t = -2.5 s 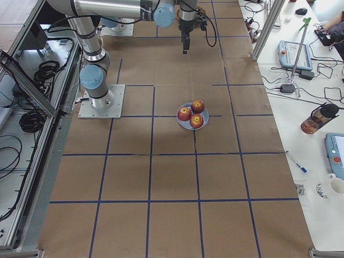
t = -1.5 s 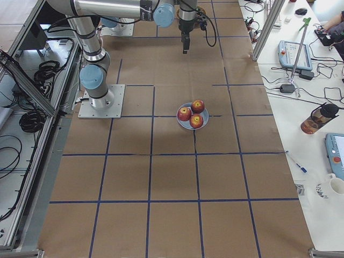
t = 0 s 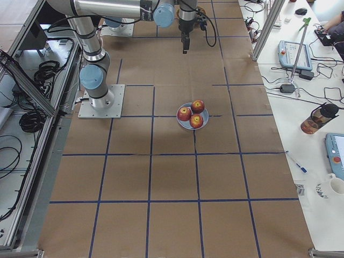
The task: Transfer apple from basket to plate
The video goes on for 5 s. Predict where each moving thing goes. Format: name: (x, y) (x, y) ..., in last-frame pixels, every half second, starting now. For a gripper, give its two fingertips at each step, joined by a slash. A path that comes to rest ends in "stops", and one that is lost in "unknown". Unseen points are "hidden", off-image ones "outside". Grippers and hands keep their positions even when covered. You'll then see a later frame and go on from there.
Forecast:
robot's left gripper: outside/(186, 3) (191, 4)/(189, 10) (195, 11)/(193, 17) (194, 14)/(192, 20) (193, 17)/(192, 23) (193, 19)/(191, 23) (193, 16)/(193, 19) (193, 22)/(193, 26) (193, 42)/(194, 47) (192, 52)/(192, 57) (191, 54)/(191, 59)

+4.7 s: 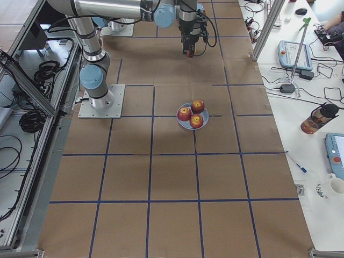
robot's left gripper: (191, 53)/(191, 58) (190, 55)/(191, 59) (190, 55)/(190, 60) (190, 53)/(191, 61) (192, 35)/(193, 43) outside/(188, 6) outside stops
robot's right gripper: (183, 43)/(185, 54) (183, 43)/(185, 54) (183, 43)/(185, 54) (183, 43)/(185, 54) (183, 43)/(185, 54) (184, 43)/(185, 54) (188, 39)/(189, 49) (191, 38)/(192, 48) (192, 46)/(194, 55) (191, 52)/(193, 61) (187, 53)/(189, 62)

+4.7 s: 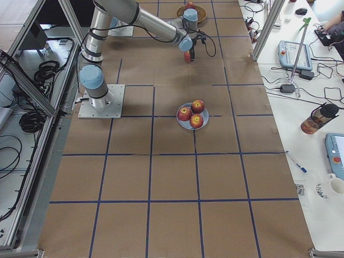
red-yellow apple: (189, 56) (189, 56) (194, 56) (198, 57) (200, 66) (198, 85) (196, 101) (195, 104) stops
robot's right gripper: (190, 53)/(191, 62) (187, 54)/(189, 62) (190, 55)/(192, 60) (196, 53)/(197, 58) (200, 65)/(202, 70) (198, 87)/(201, 92) (193, 102)/(197, 109) (192, 105)/(195, 112) (192, 106)/(195, 113) (191, 105)/(195, 114) (194, 100)/(200, 112)

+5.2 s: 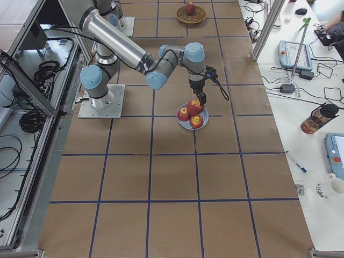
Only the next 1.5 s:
robot's right gripper: (196, 95)/(202, 107) (197, 71)/(202, 83) (190, 46)/(192, 57) (186, 40)/(186, 50)

